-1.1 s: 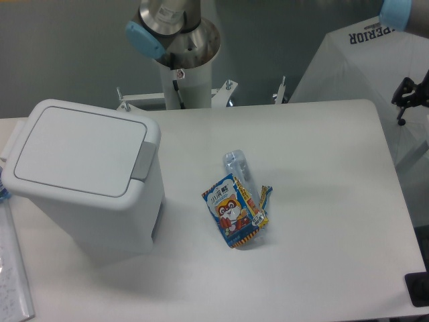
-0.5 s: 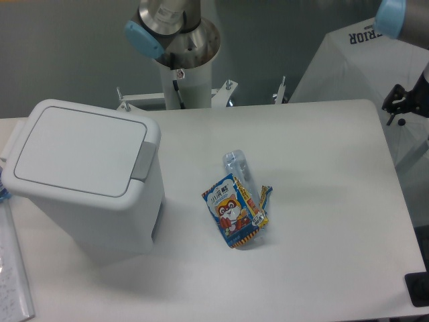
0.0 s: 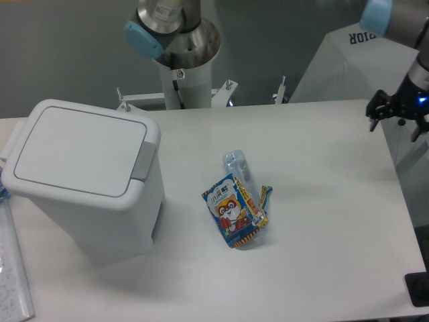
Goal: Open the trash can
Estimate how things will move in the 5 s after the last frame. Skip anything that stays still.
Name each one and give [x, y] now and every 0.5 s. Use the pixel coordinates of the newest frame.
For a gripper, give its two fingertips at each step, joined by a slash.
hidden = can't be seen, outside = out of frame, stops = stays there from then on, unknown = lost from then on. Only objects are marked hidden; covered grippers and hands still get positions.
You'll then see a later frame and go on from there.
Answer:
white trash can lid: [80, 151] [80, 151] [80, 151] [80, 151] [80, 151] [80, 151] [77, 147] [58, 134] [26, 118] stops
gripper: [419, 134]/[379, 126] [378, 158]/[337, 155] [348, 171]/[305, 169] [302, 179]/[256, 171] [258, 183]/[212, 176] [210, 179]/[164, 169] [192, 173]/[146, 162] [193, 180]/[149, 169] [197, 177]/[148, 166] [255, 166]/[204, 158] [325, 160]/[276, 159]

